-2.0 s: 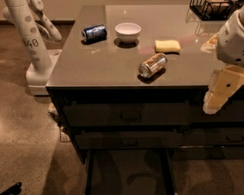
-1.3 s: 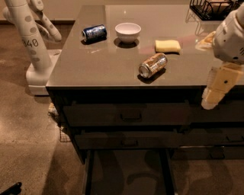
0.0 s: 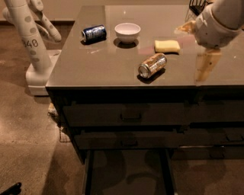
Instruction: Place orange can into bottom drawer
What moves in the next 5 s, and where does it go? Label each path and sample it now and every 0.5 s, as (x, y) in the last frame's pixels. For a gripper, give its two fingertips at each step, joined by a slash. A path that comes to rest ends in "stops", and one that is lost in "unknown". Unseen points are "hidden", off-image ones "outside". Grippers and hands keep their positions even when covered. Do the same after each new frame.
orange can: (153, 66) (153, 66) (153, 66) (153, 65) (152, 65) (150, 64) (151, 67) (161, 66) (170, 77) (168, 82) (156, 108)
robot gripper: (175, 31)/(198, 84) (161, 27)/(189, 72) (150, 32)/(179, 71) (142, 39)/(170, 72) (141, 47)/(164, 74) (142, 54)/(156, 73) (143, 59)/(155, 76) (152, 59)/(164, 78) (159, 69)/(174, 91) (157, 74)/(172, 95) (146, 100)/(160, 122)

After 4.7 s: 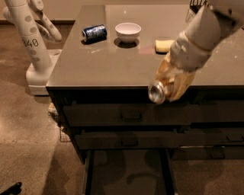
orange can: (166, 88) (150, 118) (145, 135) (144, 144) (140, 162) (136, 174) (135, 173) (135, 175) (133, 178) stops
robot gripper: (156, 79)/(170, 101) (141, 110)/(155, 132) (136, 126)/(149, 149) (136, 135)/(148, 157) (134, 152)/(141, 174) (131, 165)/(135, 185) (130, 164)/(134, 184) (130, 166)/(133, 185) (129, 171)/(130, 187) (129, 173)/(129, 189) (130, 172)/(130, 187)

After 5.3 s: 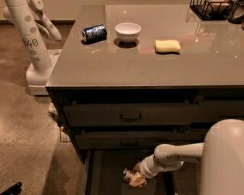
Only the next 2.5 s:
orange can: (135, 178) (134, 177) (133, 176) (132, 174) (129, 174) (127, 175)
robot gripper: (132, 170)/(131, 185) (131, 170)/(130, 184) (130, 169)/(129, 183) (129, 168)/(128, 180) (131, 163)/(126, 183) (133, 160)/(125, 186)

